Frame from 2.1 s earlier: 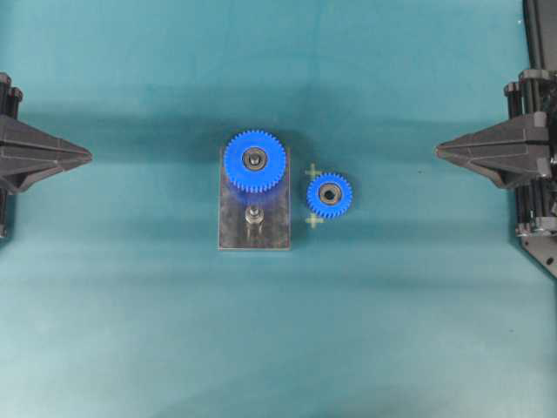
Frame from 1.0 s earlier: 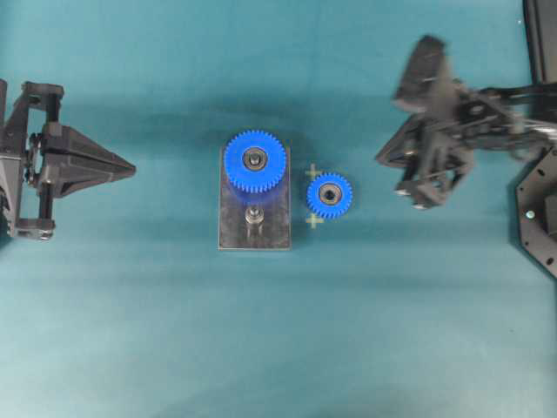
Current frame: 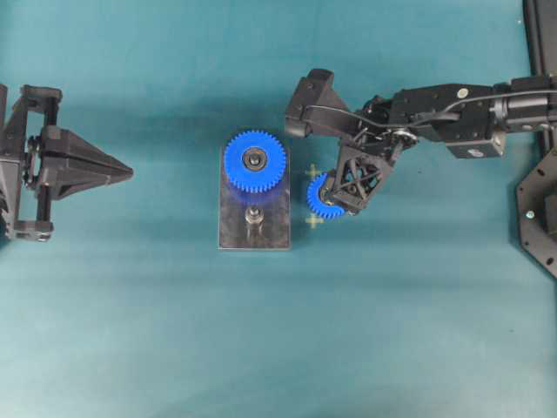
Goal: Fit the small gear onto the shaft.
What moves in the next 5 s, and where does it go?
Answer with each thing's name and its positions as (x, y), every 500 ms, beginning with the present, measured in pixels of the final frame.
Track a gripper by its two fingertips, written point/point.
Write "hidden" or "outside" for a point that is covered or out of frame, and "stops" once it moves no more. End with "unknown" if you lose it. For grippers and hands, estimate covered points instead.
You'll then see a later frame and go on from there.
small blue gear: (329, 195) (329, 195) (326, 193) (306, 190) (266, 205) (255, 209) stops
robot's left gripper: (139, 174)/(139, 176) (138, 174)/(138, 176) (137, 174)/(137, 176) (136, 173)/(136, 176) (128, 171)/(128, 173) (125, 173)/(124, 175) (117, 172)/(117, 174) stops
robot's right gripper: (331, 197)/(349, 157) (329, 202)/(345, 163) (334, 193)/(341, 177) (301, 180)/(309, 162) (261, 201)/(267, 183) (256, 205)/(262, 186) (255, 208)/(261, 190) (254, 208)/(261, 189) (250, 218)/(261, 183) (278, 226)/(298, 201) (278, 215)/(296, 203)

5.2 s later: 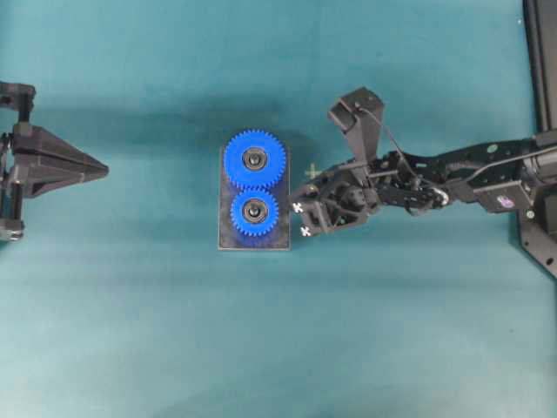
robot's left gripper: (114, 171)/(114, 173) (114, 171)/(114, 173) (113, 171)/(113, 173) (109, 169)/(109, 171) (110, 169)/(110, 171) (109, 168)/(108, 171) (107, 168)/(107, 170) (104, 169)/(103, 171) (102, 168)/(101, 170) stops
robot's right gripper: (283, 206)/(295, 198) (278, 201)/(289, 195) (276, 249)/(286, 241) (277, 200)/(288, 194) (272, 216)/(281, 211) (263, 236)/(271, 230) (233, 193)/(242, 190) (242, 202)/(250, 198) (256, 193)/(263, 190) (319, 187)/(325, 183) (373, 205)/(375, 196)

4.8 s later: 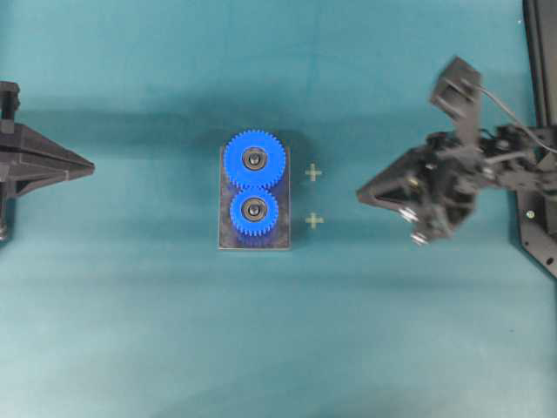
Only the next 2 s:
robot's right gripper: (360, 203)/(364, 196) (389, 215)/(389, 203) (400, 214)/(400, 203) (408, 194)/(408, 183) (419, 191)/(420, 181)

